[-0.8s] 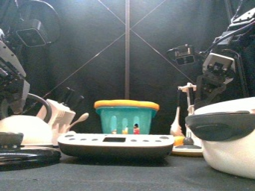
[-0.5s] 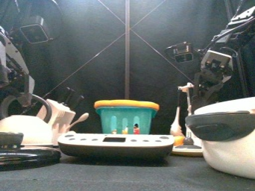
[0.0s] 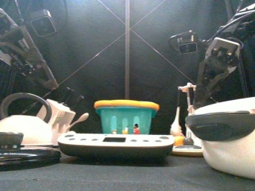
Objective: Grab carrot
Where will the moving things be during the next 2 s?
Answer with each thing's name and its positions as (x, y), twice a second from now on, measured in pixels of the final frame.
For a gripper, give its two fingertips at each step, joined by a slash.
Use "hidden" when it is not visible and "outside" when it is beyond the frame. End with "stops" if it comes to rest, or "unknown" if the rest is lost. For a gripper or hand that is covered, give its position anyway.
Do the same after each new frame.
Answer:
left gripper: (57, 86)/(54, 89) (78, 65)/(82, 85) (80, 71)/(83, 89) (83, 77)/(85, 93) (85, 81)/(86, 96)
right gripper: (194, 106)/(197, 107) (190, 112)/(188, 110) (187, 123)/(185, 120) (185, 133)/(182, 129) (183, 141)/(179, 136)

